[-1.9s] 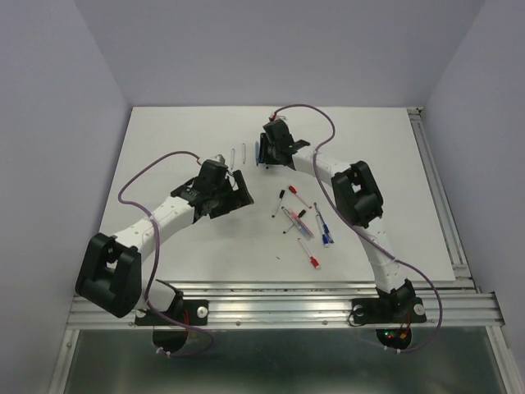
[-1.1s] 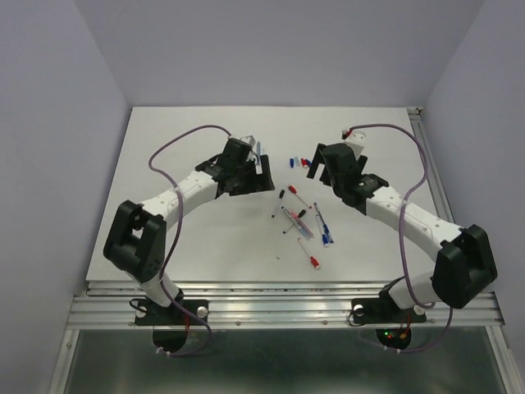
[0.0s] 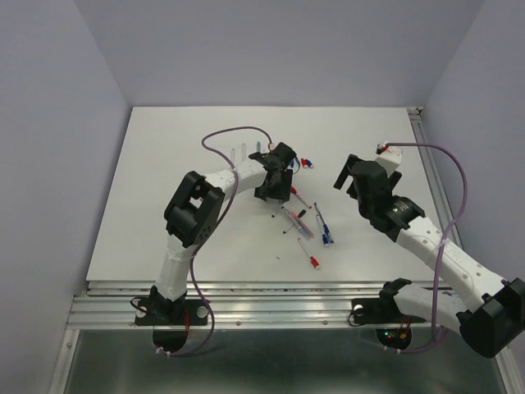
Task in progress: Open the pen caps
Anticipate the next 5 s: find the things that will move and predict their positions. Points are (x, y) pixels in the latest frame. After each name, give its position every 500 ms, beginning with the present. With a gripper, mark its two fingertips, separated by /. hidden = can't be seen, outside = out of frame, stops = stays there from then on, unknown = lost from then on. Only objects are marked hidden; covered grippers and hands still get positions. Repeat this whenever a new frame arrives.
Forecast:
white marker with black tip: (278, 204) (277, 204) (274, 198) (278, 195) (285, 196) (289, 195) (290, 195) (278, 218) (269, 220) (270, 176) (256, 156)
black marker cap: hidden hidden hidden hidden (289, 184) (292, 183) (292, 182) (295, 171) (321, 146) hidden hidden
robot's left gripper: (266, 199)/(284, 202) (272, 204)/(278, 205) (271, 202)/(271, 202) (282, 189)/(282, 189) (289, 192)/(289, 192) (292, 193)/(292, 193) (293, 193)/(293, 193) (277, 229)/(277, 229) (272, 211)/(272, 211) (278, 158)/(278, 158) (252, 151)/(252, 151)
robot's right gripper: (344, 173)/(372, 184) (342, 177)/(370, 187) (327, 179)/(355, 186) (303, 168)/(325, 171) (286, 178)/(305, 182) (287, 177)/(297, 180) (289, 176)/(291, 177) (296, 153)/(299, 154) (322, 146)/(325, 147) (340, 157)/(344, 158) (345, 165)/(348, 166)

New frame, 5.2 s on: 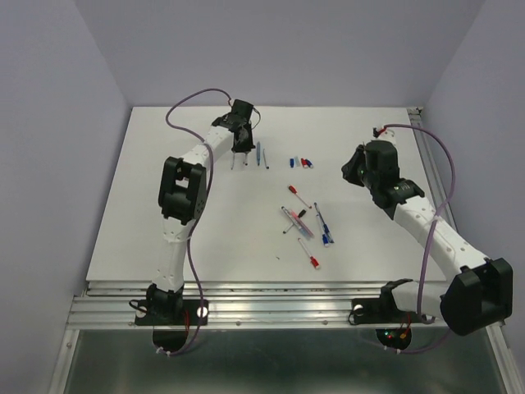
black marker cap: hidden hidden (320, 177) (312, 173) (308, 173) (308, 173) hidden hidden hidden hidden (308, 173)
white marker with red tip: (300, 197) (300, 197) (300, 197) (300, 197) (300, 197) (300, 197) (300, 197) (300, 197) (299, 192) (297, 182) (292, 169)
red marker cap: (293, 190) (293, 190) (293, 190) (293, 190) (293, 190) (293, 190) (293, 190) hidden hidden hidden (293, 153)
robot's left gripper: (248, 152)/(248, 152) (249, 156)/(250, 156) (245, 157)/(259, 155) (248, 164)/(273, 162) (245, 192)/(269, 189) (249, 192)/(273, 189) (244, 197)/(268, 192) (243, 196)/(267, 192) (241, 197)/(266, 192) (252, 187)/(275, 184) (280, 176)/(300, 176)
robot's right gripper: (344, 166)/(348, 168) (336, 177)/(339, 178) (319, 173)/(323, 174) (310, 169)/(314, 170) (299, 165)/(318, 170) (296, 179)/(319, 174) (288, 198)/(303, 190) (289, 193)/(300, 187) (290, 189)/(292, 188) (290, 158)/(293, 157) (293, 149)/(295, 149)

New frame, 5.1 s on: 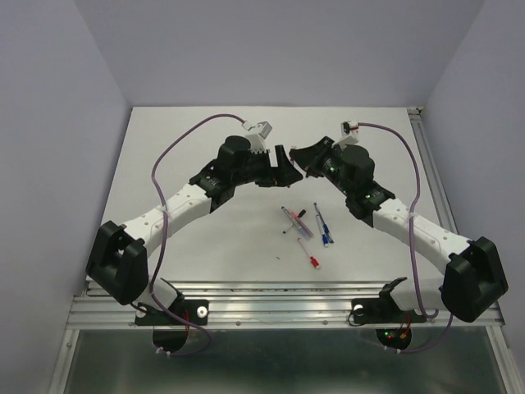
white marker with red tip: (291, 167) (288, 165) (270, 166) (256, 167) (271, 182) (288, 199) (287, 186) (286, 180) stops
red marker cap: (293, 153) (290, 151) (271, 152) (256, 154) (274, 171) (294, 191) (293, 177) (291, 170) stops
robot's left gripper: (283, 175)/(302, 176) (296, 172)/(297, 172) (282, 176)/(285, 176) (260, 174)/(263, 174) (264, 183)/(266, 182) (281, 217)/(283, 217) (283, 202)/(285, 202) (284, 193)/(286, 193) (284, 190)/(286, 190) (285, 189)/(287, 189) (284, 186)/(297, 187)
robot's right gripper: (291, 150)/(293, 151) (287, 149)/(289, 149) (275, 150)/(277, 151) (257, 145)/(259, 146) (263, 150)/(265, 151) (325, 117)/(325, 117) (302, 143)/(312, 149) (285, 157)/(293, 162) (282, 159)/(287, 164) (283, 161)/(285, 162) (282, 164)/(284, 165)

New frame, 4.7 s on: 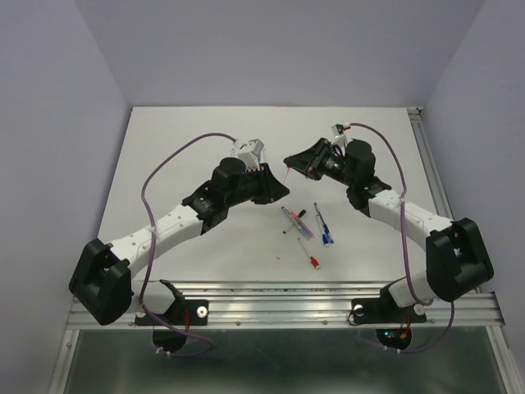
white marker with red tip: (285, 176) (285, 180) (283, 186) (274, 187) (259, 181) (244, 176) (238, 173) (237, 171) (236, 173) (238, 173) hidden
red marker cap: (289, 165) (287, 169) (285, 174) (283, 177) hidden hidden hidden (317, 168) (317, 168) (317, 168) hidden
robot's left gripper: (285, 190)/(289, 190) (286, 184)/(297, 184) (290, 186)/(290, 186) (279, 185)/(280, 185) (286, 198)/(287, 198) (244, 174)/(245, 173) (240, 173)/(242, 172) (237, 171)/(239, 170) (233, 172)/(243, 169) (235, 170)/(257, 164) (240, 196)/(264, 190)
robot's right gripper: (283, 161)/(284, 162) (281, 168)/(283, 169) (281, 172)/(282, 173) (272, 145)/(274, 145) (309, 114)/(312, 115) (316, 155)/(319, 155) (317, 166)/(322, 167) (317, 159)/(328, 162) (324, 154)/(347, 162) (324, 178)/(349, 183) (314, 206)/(334, 206)

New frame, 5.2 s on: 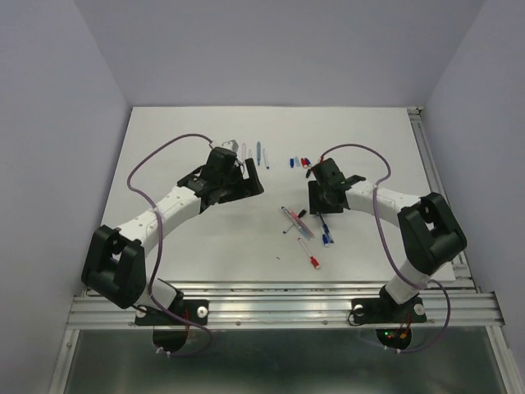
blue ballpoint pen: (324, 222) (323, 223) (322, 221) (319, 202) (308, 178) (306, 175) (305, 172) (301, 172) (325, 168) (354, 166) (355, 185)
clear blue pen cap: (331, 237) (327, 238) (324, 236) (318, 217) (303, 195) hidden hidden hidden hidden (287, 176) (290, 179)
robot's left gripper: (238, 195)/(262, 190) (237, 194)/(261, 189) (238, 195)/(263, 190) (270, 196)/(292, 198) (292, 196)/(311, 201) (302, 194)/(302, 194) (302, 191)/(303, 192) (290, 199)/(292, 200) (284, 231)/(286, 232) (292, 173)/(293, 172) (292, 176)/(295, 176)
robot's right gripper: (313, 210)/(328, 210) (317, 207)/(321, 207) (319, 205)/(321, 205) (321, 178)/(322, 178) (313, 158)/(314, 159) (306, 158)/(310, 160) (301, 164)/(301, 165) (294, 169)/(295, 169) (363, 125)/(364, 126) (356, 156)/(357, 156) (356, 178)/(357, 178)

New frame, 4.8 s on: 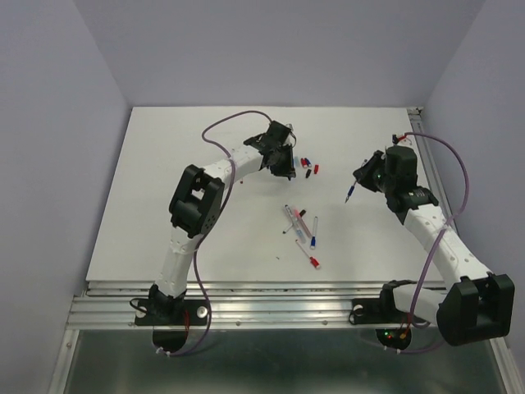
blue ballpoint pen: (355, 181) (351, 188) (333, 190) (284, 179) (249, 173) (241, 178) hidden hidden hidden hidden hidden
robot's left gripper: (292, 176)/(294, 175) (288, 179)/(298, 178) (281, 173)/(302, 171) (227, 188)/(252, 181) (217, 191)/(242, 184) (216, 193)/(241, 186) (220, 191)/(245, 186) (232, 195)/(255, 190) (233, 195)/(256, 190) (231, 200)/(254, 194) (231, 200)/(254, 194)
robot's right gripper: (356, 171)/(358, 172) (356, 179)/(357, 179) (348, 181)/(349, 182) (276, 172)/(278, 173) (247, 168)/(248, 168) (248, 169)/(254, 170) (252, 159)/(276, 161) (284, 198)/(309, 194) (287, 243)/(310, 235) (290, 255)/(310, 248) (300, 251)/(303, 250)

